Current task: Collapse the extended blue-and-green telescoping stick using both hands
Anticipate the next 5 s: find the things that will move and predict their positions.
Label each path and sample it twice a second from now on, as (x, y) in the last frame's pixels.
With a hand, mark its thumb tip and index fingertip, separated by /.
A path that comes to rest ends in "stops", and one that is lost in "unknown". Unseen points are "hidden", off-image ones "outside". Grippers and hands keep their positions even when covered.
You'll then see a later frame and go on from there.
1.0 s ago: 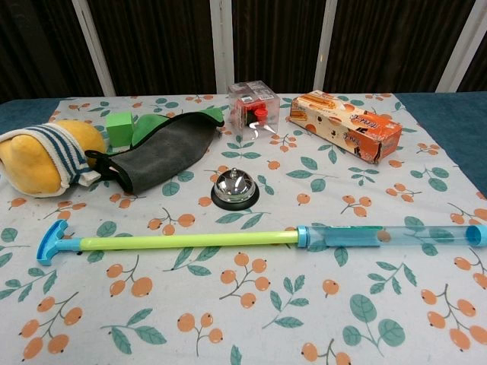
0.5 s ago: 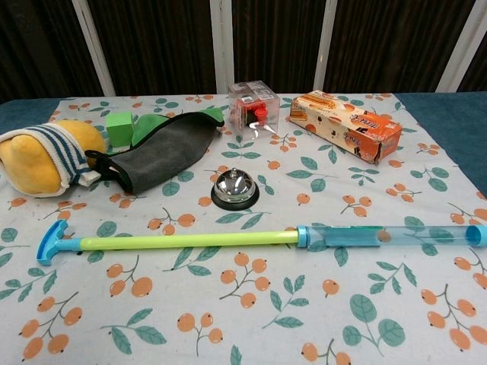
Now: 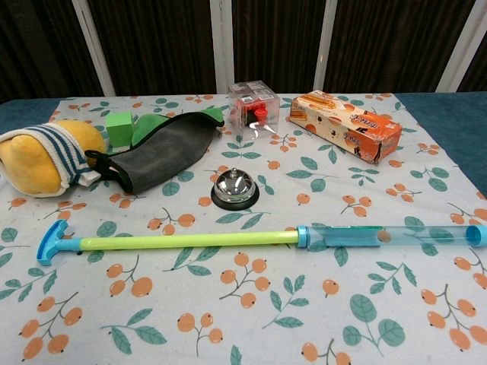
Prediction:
left robot hand: outside outside outside outside outside outside outside (6, 228)/(25, 187) (73, 249)/(84, 217) (87, 246)/(91, 221) (86, 251)/(89, 230)
right robot hand: outside outside (483, 235)/(465, 184) (477, 247)/(452, 206) (480, 251)/(464, 223) (481, 253)/(471, 230) stops

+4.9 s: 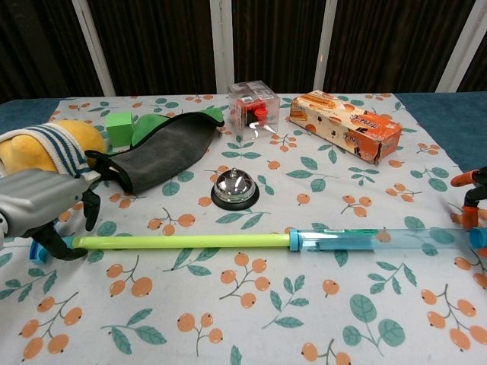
blue-and-green telescoping stick: (265, 240) (266, 240) (271, 236) (278, 227) (277, 216) (272, 209) (267, 205) (262, 203) (259, 203) (262, 207) (264, 220)
left robot hand: (86, 252)/(89, 229) (88, 249)/(87, 233) (95, 248)/(92, 232) (105, 240)/(102, 224) (111, 225)/(107, 209) (118, 215)/(115, 199) (128, 212)/(125, 197) (139, 209)/(134, 193) (145, 208)/(142, 193) (155, 213)/(151, 197) (155, 222)/(158, 191)
right robot hand: (479, 252)/(470, 229) (479, 252)/(470, 229) (478, 246)/(472, 225) (472, 235)/(468, 215) (458, 228)/(456, 208) (438, 224)/(436, 204) (417, 220)/(416, 201) (388, 219)/(388, 199) (373, 221)/(373, 200) (371, 225)/(371, 203) (371, 230)/(372, 208)

